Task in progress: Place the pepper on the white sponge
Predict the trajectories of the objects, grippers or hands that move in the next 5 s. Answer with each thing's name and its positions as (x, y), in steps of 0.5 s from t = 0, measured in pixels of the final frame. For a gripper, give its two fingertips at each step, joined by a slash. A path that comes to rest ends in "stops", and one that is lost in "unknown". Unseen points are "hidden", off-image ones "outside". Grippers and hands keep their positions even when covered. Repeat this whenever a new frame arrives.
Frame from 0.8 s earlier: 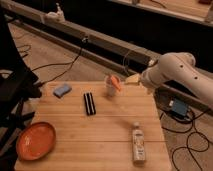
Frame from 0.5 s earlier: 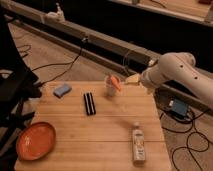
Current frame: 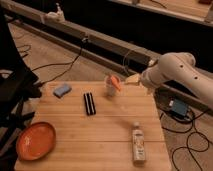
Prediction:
orange pepper: (115, 83) (115, 83) (115, 83) (115, 83) (115, 83) (115, 83) (115, 83) (115, 83) (115, 82) (114, 78) (97, 76)
robot's right gripper: (127, 86)/(148, 93) (127, 86)/(148, 93) (127, 86)/(148, 93) (126, 85)/(146, 92) (118, 86)/(137, 90) (105, 87)/(124, 89) (104, 87)/(122, 89) (107, 89)/(119, 91) (115, 90)/(116, 90) (114, 85)/(115, 85) (97, 83)/(98, 83)

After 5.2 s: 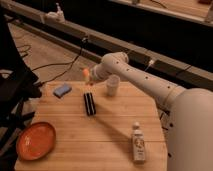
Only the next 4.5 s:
orange pepper: (88, 77) (73, 81) (70, 82) (67, 83) (63, 85) (61, 88) stops
robot's right gripper: (89, 84)/(90, 84) (75, 88)/(76, 88) (74, 88)/(76, 88) (70, 89)/(71, 89) (63, 91)/(64, 91) (63, 95)/(64, 95) (60, 96)/(65, 96) (57, 95)/(70, 93) (58, 95)/(72, 94) (66, 88)/(79, 87)

